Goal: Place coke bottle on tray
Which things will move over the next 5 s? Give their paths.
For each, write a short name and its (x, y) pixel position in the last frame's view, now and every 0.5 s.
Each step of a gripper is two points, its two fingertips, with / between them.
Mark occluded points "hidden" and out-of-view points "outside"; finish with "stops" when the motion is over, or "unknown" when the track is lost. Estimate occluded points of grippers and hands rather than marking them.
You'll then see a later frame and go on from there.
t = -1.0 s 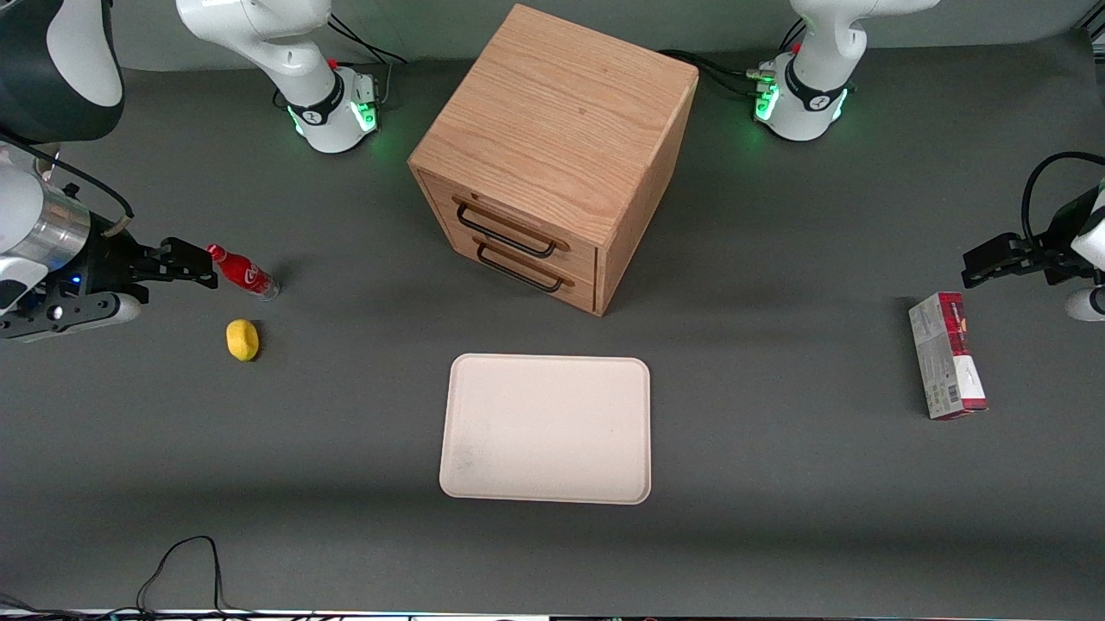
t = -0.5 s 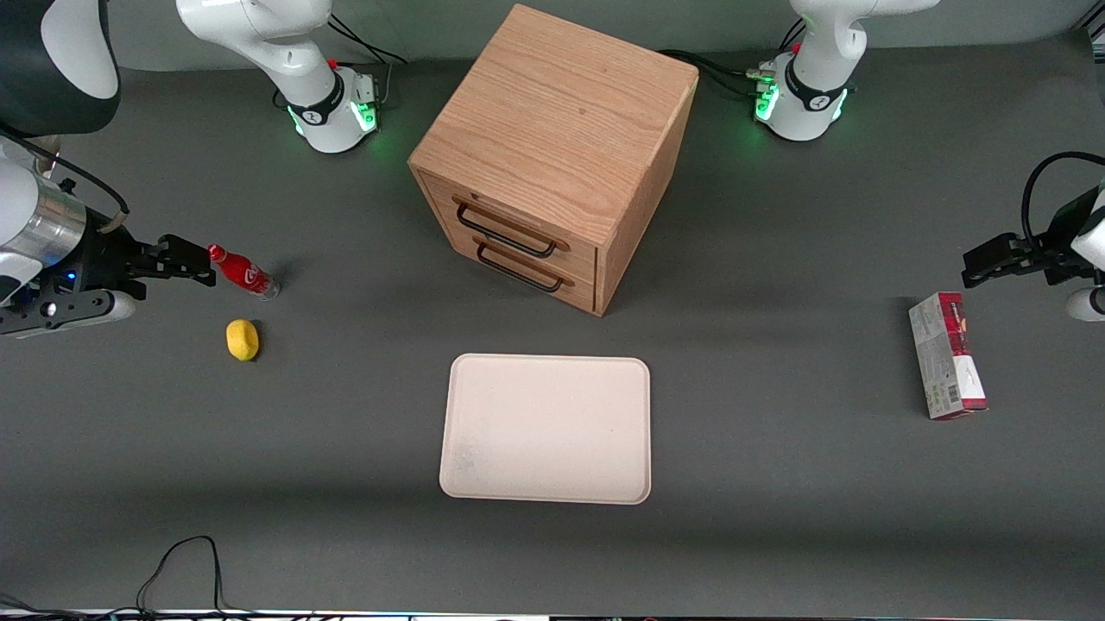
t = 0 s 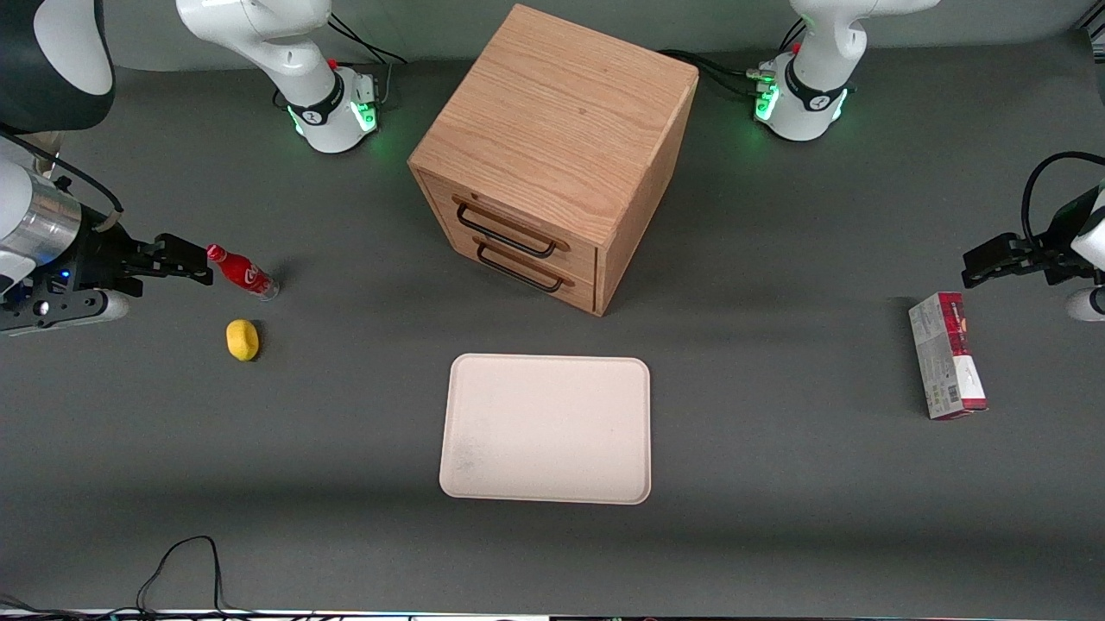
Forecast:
red coke bottle: (245, 273) (245, 273) (245, 273) (245, 273) (245, 273) (245, 273) (245, 273) (245, 273) (239, 272) (207, 261) (218, 282)
gripper: (145, 290)/(209, 279) (145, 279)/(208, 269) (79, 199)/(145, 189) (82, 196)/(144, 186) (167, 250)/(218, 241) (190, 259)/(237, 252) (196, 261)/(242, 253) (207, 261)/(227, 258) (209, 260)/(225, 258) (168, 250)/(186, 247) (115, 250)/(138, 246)

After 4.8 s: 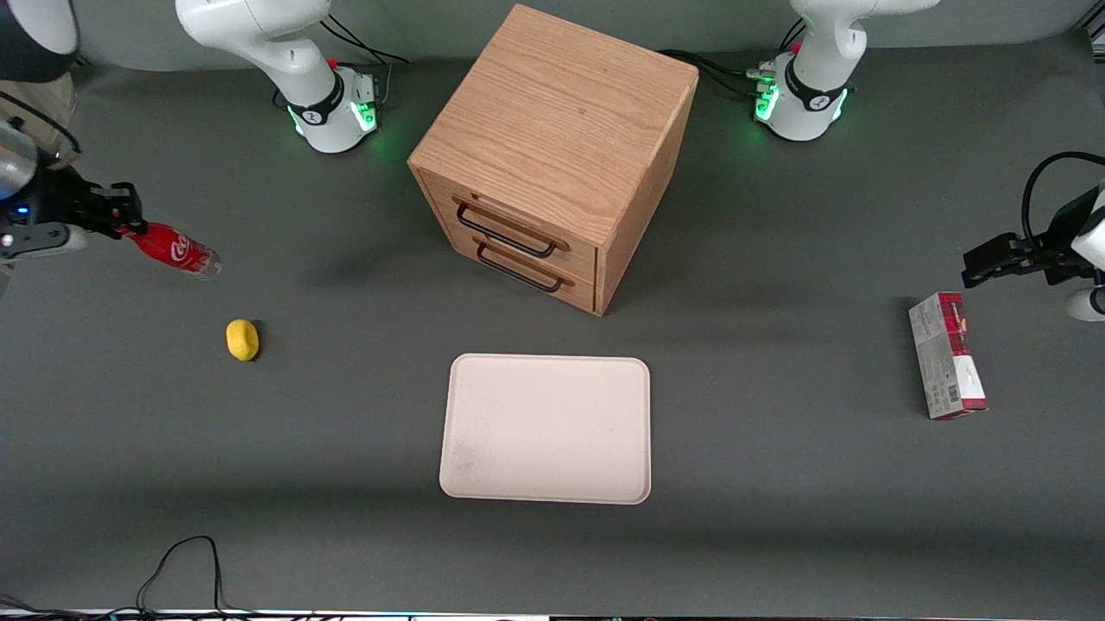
red coke bottle: (173, 248) (271, 321) (370, 394) (449, 451) (462, 455) stops
gripper: (124, 234)/(146, 230) (157, 284)/(179, 281) (356, 392)/(376, 395) (423, 437)/(440, 441) (434, 440)/(452, 444) (433, 440)/(460, 448) (419, 436)/(470, 451) (359, 414)/(416, 425) (210, 334)/(273, 330) (130, 266)/(194, 258) (130, 260)/(194, 251)

